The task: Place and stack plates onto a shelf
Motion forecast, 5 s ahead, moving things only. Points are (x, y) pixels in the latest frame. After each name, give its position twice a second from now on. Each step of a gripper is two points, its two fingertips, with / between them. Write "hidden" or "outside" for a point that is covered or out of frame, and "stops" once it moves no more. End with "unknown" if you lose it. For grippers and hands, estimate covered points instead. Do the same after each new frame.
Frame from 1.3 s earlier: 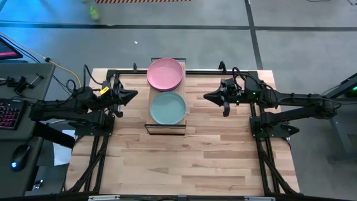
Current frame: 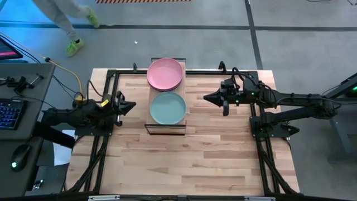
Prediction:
robot's left gripper: (135, 104)/(135, 104) (140, 108)/(140, 108) (141, 108)/(141, 108) (141, 108)/(141, 108) (141, 108)/(141, 108) (141, 108)/(141, 108) (140, 108)/(140, 108) (140, 108)/(140, 108) (140, 108)/(140, 108) (141, 113)/(141, 113) (141, 113)/(141, 113)
robot's right gripper: (204, 97)/(204, 97) (204, 100)/(204, 100) (213, 111)/(213, 111) (223, 119)/(223, 119) (226, 122)/(226, 122) (224, 117)/(224, 117) stops

